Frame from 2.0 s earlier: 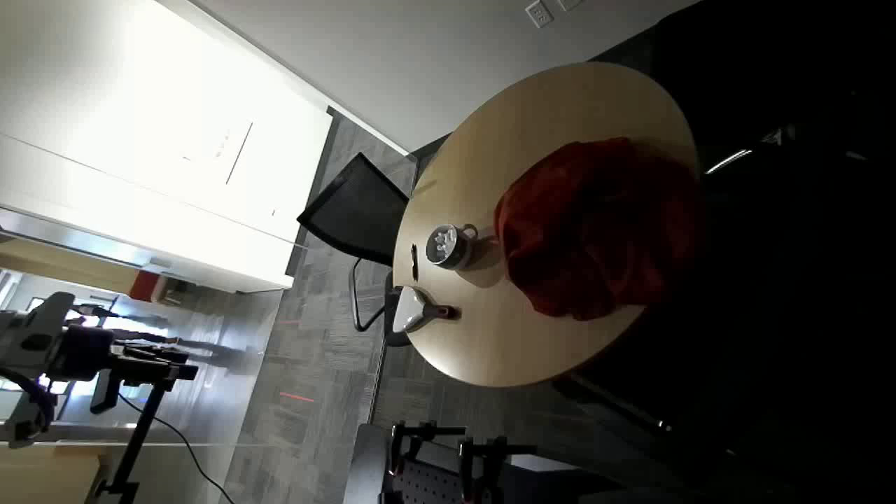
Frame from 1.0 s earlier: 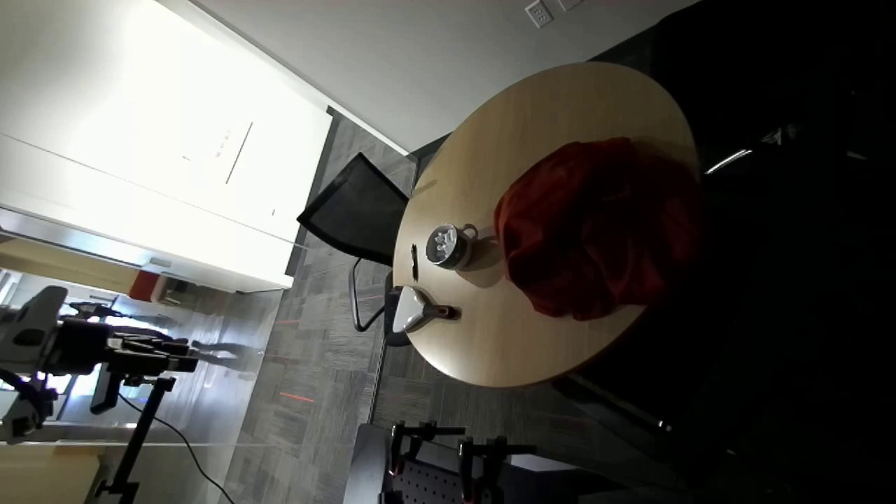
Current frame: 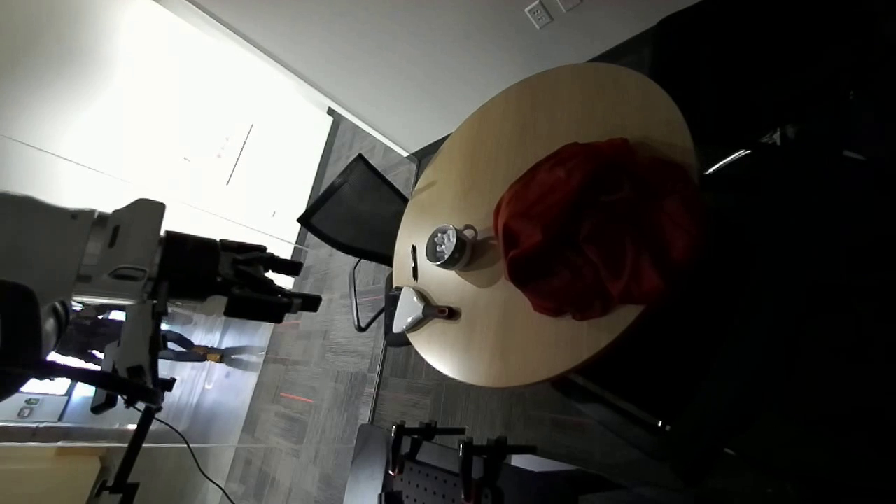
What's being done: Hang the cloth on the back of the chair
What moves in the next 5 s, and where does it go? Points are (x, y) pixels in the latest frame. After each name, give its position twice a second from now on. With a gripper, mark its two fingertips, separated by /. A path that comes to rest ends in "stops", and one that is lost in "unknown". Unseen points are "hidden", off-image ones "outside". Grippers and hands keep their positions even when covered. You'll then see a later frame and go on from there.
gripper: (316, 299)/(298, 269) (327, 299)/(308, 269) (387, 287)/(364, 250) (452, 278)/(430, 242) (461, 258)/(436, 228) (526, 212)/(496, 196) (549, 204)/(521, 188) (580, 195)/(547, 176) (613, 211)/(583, 182) (618, 215)/(597, 182) (620, 202)/(604, 173)

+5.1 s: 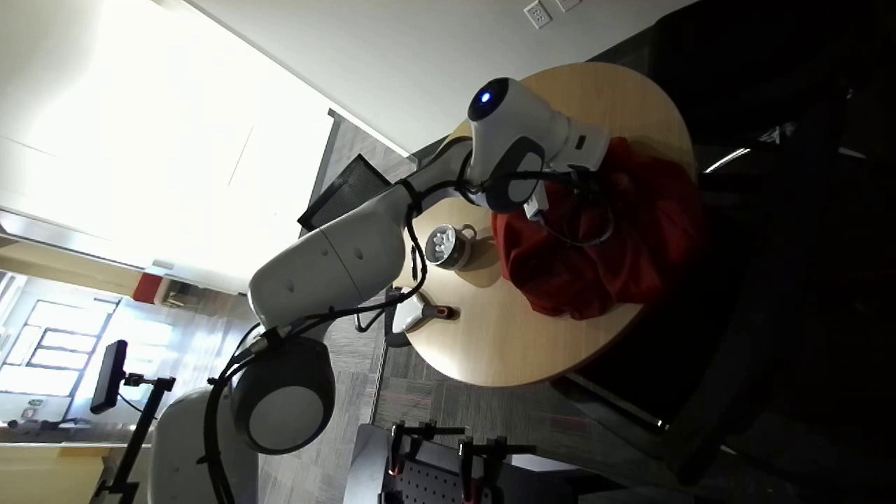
red cloth: (599, 228) (599, 228) (602, 228) (604, 228) (607, 226) (610, 211) (654, 172) (677, 162) (691, 162) (731, 229) (774, 305)
gripper: (620, 199)/(607, 174) (622, 187)/(619, 183) (631, 154)/(630, 153) (633, 129)/(632, 128) (636, 147)/(635, 146) (617, 94)/(616, 93) outside outside outside outside (675, 4)/outside

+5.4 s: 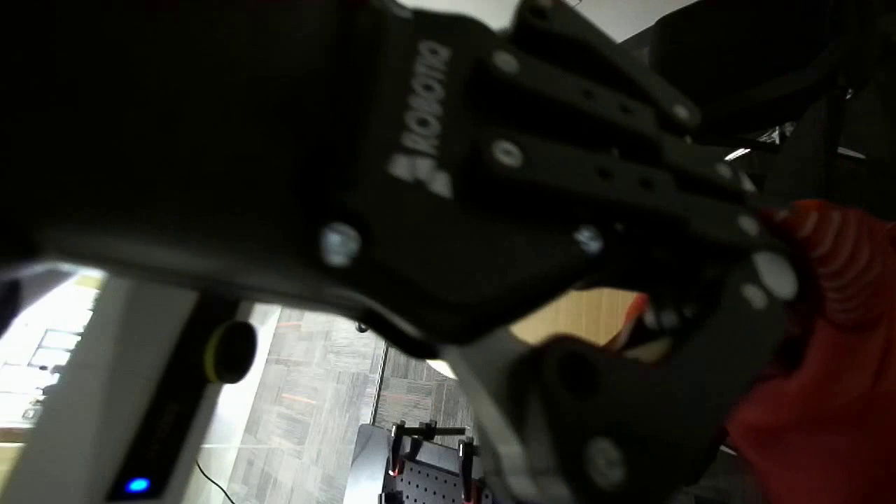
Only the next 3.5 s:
red cloth: (809, 367) (792, 362) (790, 349) (786, 351) (783, 353) (780, 342) stops
gripper: (834, 259)/(829, 250) (880, 237)/(877, 231) (884, 213)/(882, 209) (893, 262)/(891, 258) outside (808, 186)/(751, 125) (557, 124)/(525, 107) unknown

